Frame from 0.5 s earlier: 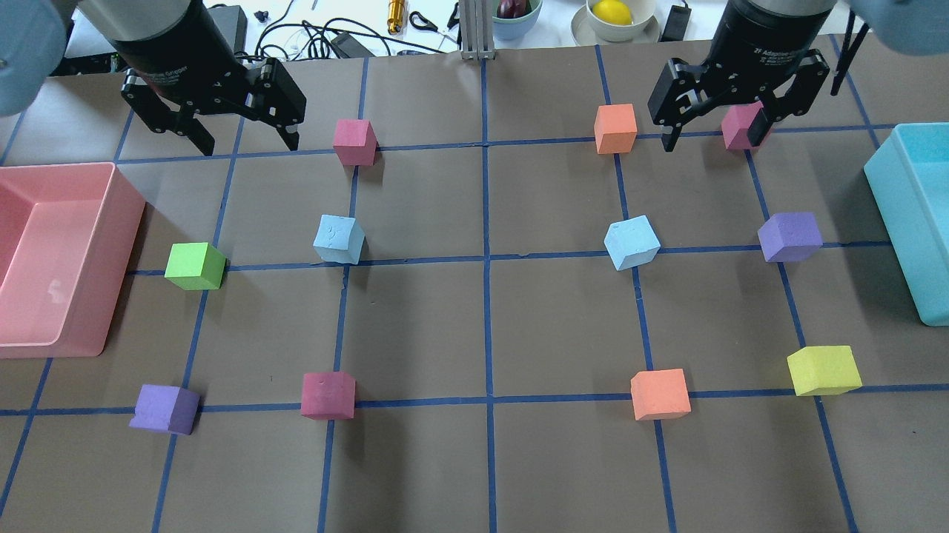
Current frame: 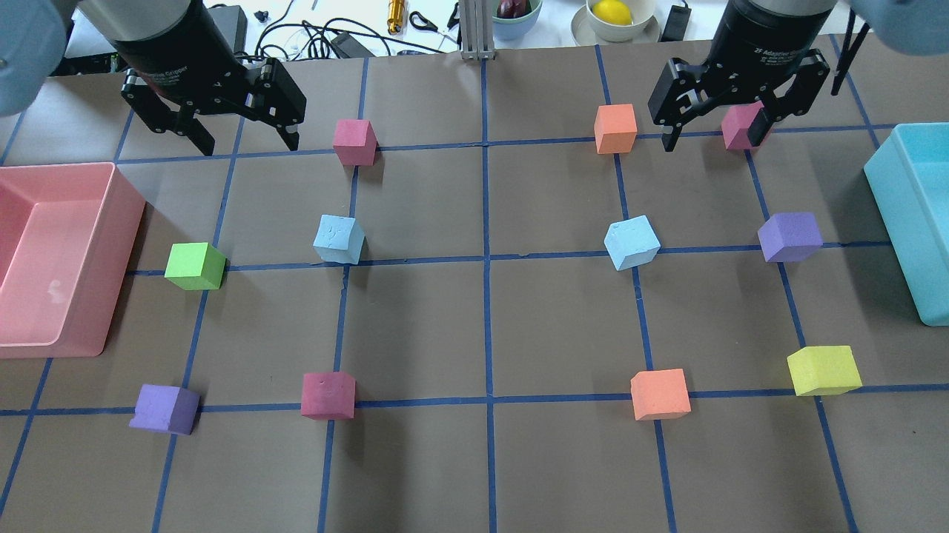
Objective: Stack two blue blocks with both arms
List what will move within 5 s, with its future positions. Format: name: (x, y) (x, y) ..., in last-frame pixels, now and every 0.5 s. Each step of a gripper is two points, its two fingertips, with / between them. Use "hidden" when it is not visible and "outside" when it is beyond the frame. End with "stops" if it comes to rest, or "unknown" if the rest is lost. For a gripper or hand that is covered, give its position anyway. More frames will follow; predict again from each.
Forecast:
light blue block: (632, 243) (632, 243) (632, 243) (632, 243) (632, 243) (632, 243) (632, 243) (623, 227) (564, 185) (524, 194) (484, 204)
robot's left gripper: (216, 150)/(294, 145) (216, 150)/(294, 145) (216, 151)/(293, 146) (216, 151)/(293, 146) (216, 151)/(294, 146) (217, 152)/(294, 147) (216, 153)/(293, 148) (221, 170)/(297, 165) (251, 185)/(318, 180) (286, 207)/(343, 206) (300, 218)/(353, 220)
robot's right gripper: (669, 146)/(748, 141) (667, 147)/(745, 142) (665, 163)/(736, 158) (637, 172)/(698, 167) (611, 212)/(665, 207) (607, 238)/(658, 233) (606, 241)/(652, 235) (615, 225)/(645, 221) (541, 173)/(573, 174) (483, 181)/(513, 184) (470, 198)/(500, 200)

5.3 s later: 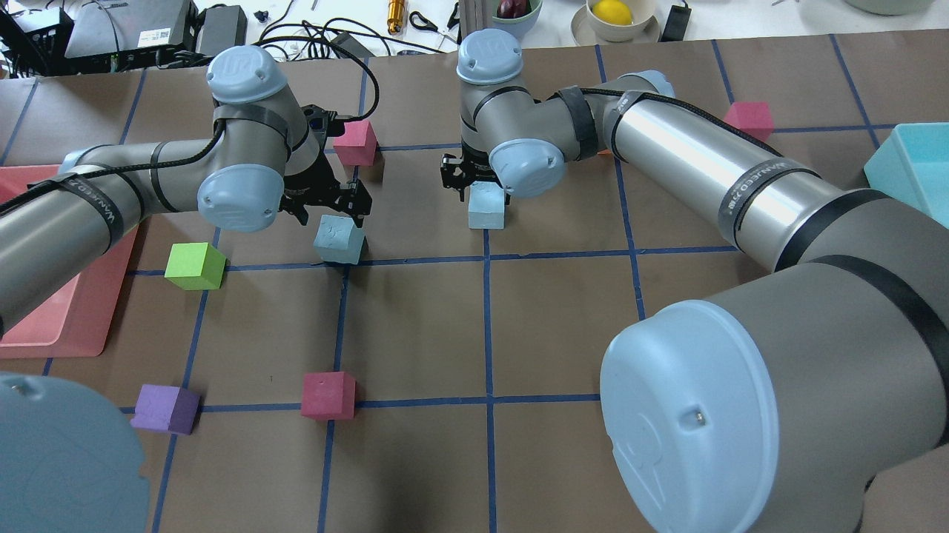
light blue block: (338, 238) (339, 238) (338, 220) (367, 179) (420, 167) (467, 181) (480, 185) stops
robot's left gripper: (308, 220)/(359, 222) (314, 240)/(362, 242) (325, 232)/(352, 233) (341, 181)/(368, 179) (416, 167)/(445, 166) (453, 185)/(482, 184) (467, 188)/(496, 187) (469, 197)/(499, 197) (453, 175)/(506, 174) (381, 121)/(442, 121) (263, 123)/(335, 124)
robot's right gripper: (468, 197)/(507, 200) (478, 179)/(528, 183) (559, 137)/(619, 140) (622, 139)/(693, 140) (666, 144)/(743, 144) (670, 137)/(751, 138) (673, 144)/(756, 145) (673, 155)/(756, 156) stops

